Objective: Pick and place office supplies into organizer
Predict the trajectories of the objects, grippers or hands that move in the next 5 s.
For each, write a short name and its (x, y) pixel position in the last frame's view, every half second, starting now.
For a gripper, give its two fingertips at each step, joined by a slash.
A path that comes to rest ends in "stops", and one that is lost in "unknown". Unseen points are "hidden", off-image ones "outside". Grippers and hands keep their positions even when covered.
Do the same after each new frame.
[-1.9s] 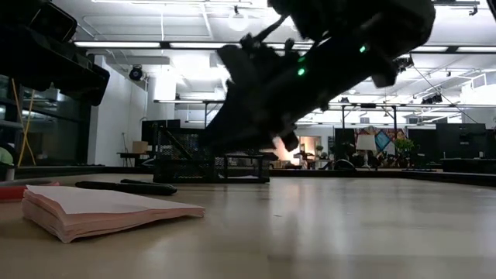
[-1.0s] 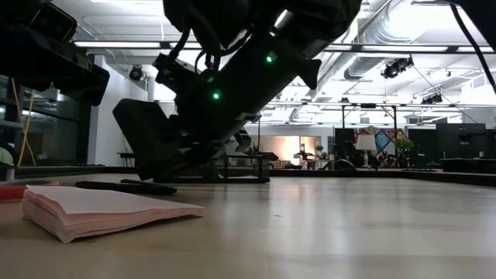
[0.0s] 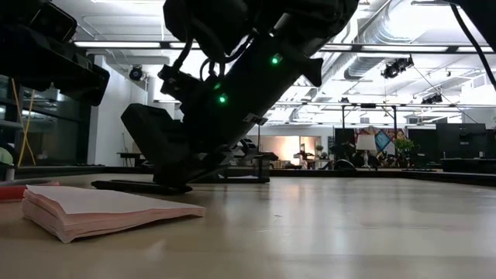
black pen: (152, 185) (149, 185) (141, 174) (138, 140) (140, 94) (135, 76) (131, 65) (131, 61) (132, 61) (134, 61) (142, 64)
robot's left gripper: (101, 77)/(84, 69) (104, 65)/(87, 57) (110, 64)/(95, 54) (118, 56)/(106, 46) (121, 52)/(101, 32) (118, 53)/(101, 36) (117, 52)/(105, 40) (114, 48)/(109, 43) (113, 45)/(110, 42) (114, 43)/(113, 41) (122, 40)/(121, 39)
robot's right gripper: (166, 193)/(169, 192) (161, 189)/(163, 189) (153, 176)/(155, 176) (149, 140)/(151, 140) (151, 90)/(153, 90) (145, 76)/(148, 76) (146, 71)/(149, 72) (142, 64)/(144, 65) (141, 65)/(144, 65) (139, 66)/(148, 68) (151, 91)/(167, 91)

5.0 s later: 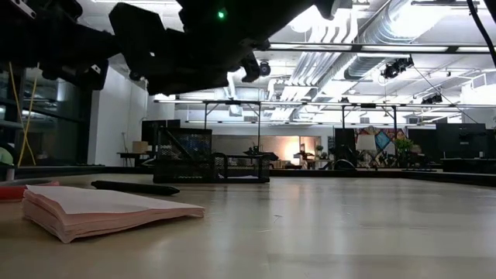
black pen: (142, 64) (157, 65) (166, 72) (175, 79) (182, 96) (186, 126) (184, 143) (178, 147) stops
robot's left gripper: (122, 40)/(121, 39) (134, 41)/(134, 40) (140, 34)/(140, 33) (172, 46)/(172, 46) (184, 68)/(184, 68) (187, 95)/(187, 95) (190, 104)/(193, 101) (199, 82)/(196, 68) (184, 41)/(168, 23) (133, 50)/(114, 39) (100, 30)/(74, 18)
robot's right gripper: (151, 91)/(167, 91) (173, 123)/(192, 121) (174, 123)/(192, 121) (174, 123)/(192, 122) (173, 125)/(192, 124) (172, 125)/(191, 124) (172, 126)/(192, 125) (164, 156)/(182, 154) (165, 153)/(180, 150) (146, 142)/(162, 141) (145, 193)/(161, 188)

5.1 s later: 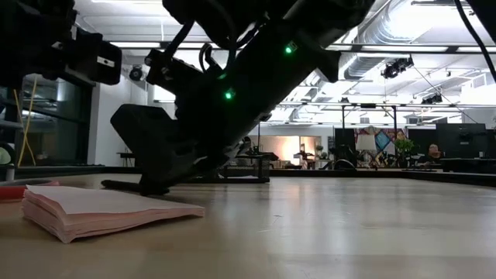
black pen: (136, 188) (134, 187) (128, 186) (130, 172) (132, 133) (131, 100) (130, 68) (131, 59) (126, 60) (129, 58) (135, 59)
robot's left gripper: (101, 31)/(75, 20) (100, 39)/(74, 27) (100, 36)/(75, 23) (113, 37)/(92, 24) (121, 42)/(102, 29) (121, 44)/(103, 31) (121, 44)/(103, 31) (121, 46)/(103, 33) (123, 47)/(106, 34) (121, 46)/(111, 38) (123, 45)/(118, 42)
robot's right gripper: (145, 193)/(160, 188) (148, 191)/(163, 189) (156, 189)/(158, 189) (151, 179)/(153, 179) (152, 126)/(154, 126) (149, 114)/(152, 114) (154, 75)/(157, 75) (153, 65)/(156, 66) (146, 66)/(148, 66) (148, 63)/(151, 63) (151, 63)/(157, 64)

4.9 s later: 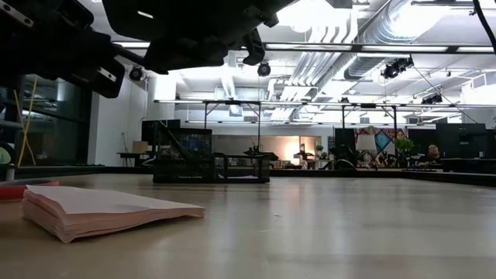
black pen: (132, 57) (149, 69) (168, 75) (175, 71) (184, 102) (192, 126) (182, 146) stops
robot's left gripper: (118, 43)/(115, 40) (131, 52)/(128, 49) (150, 59)/(149, 56) (154, 43)/(154, 41) (169, 75)/(170, 74) (178, 101)/(179, 101) (185, 110)/(189, 106) (189, 103)/(190, 91) (176, 51)/(165, 32) (134, 55)/(111, 32) (134, 61)/(113, 40)
robot's right gripper: (150, 63)/(154, 64) (159, 75)/(176, 75) (210, 110)/(233, 105) (225, 127)/(246, 120) (224, 129)/(245, 122) (224, 131)/(245, 124) (224, 131)/(245, 125) (200, 157)/(223, 153) (110, 67)/(151, 88) (106, 167)/(144, 156) (131, 208)/(152, 174)

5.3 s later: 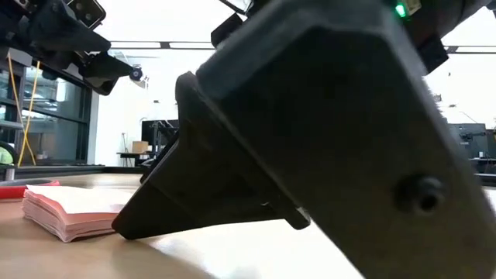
pink sticky note pad: (105, 212) (129, 203) (148, 197) (149, 197) (161, 196) (163, 196) (165, 197) (173, 173) (183, 142) (202, 116) (228, 110)
robot's left gripper: (132, 65)/(111, 44) (132, 66)/(111, 45) (132, 66)/(110, 45) (132, 78)/(115, 61) stops
robot's right gripper: (132, 219)/(152, 183) (135, 213)/(138, 209) (144, 161)/(144, 161) (130, 165)/(135, 162) (148, 202)/(164, 170) (149, 222)/(169, 197) (158, 224)/(171, 212) (157, 195)/(157, 195) (151, 108)/(151, 108) (186, 76)/(186, 76) (220, 97)/(220, 97)

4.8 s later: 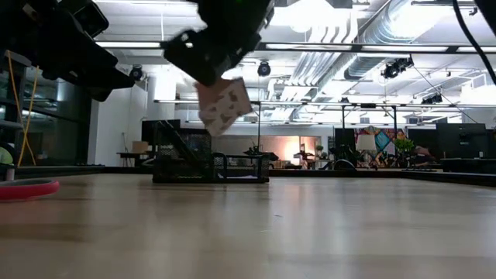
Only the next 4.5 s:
pink sticky note pad: (223, 104) (236, 120) (245, 135) (243, 145) (240, 158) (241, 174) stops
robot's right gripper: (208, 81)/(208, 81) (227, 108)/(227, 108) (230, 117)/(230, 117) (233, 132)/(233, 132) (217, 145)/(226, 142) (221, 137)/(231, 131) (196, 100)/(210, 96) (121, 32)/(150, 43) outside outside

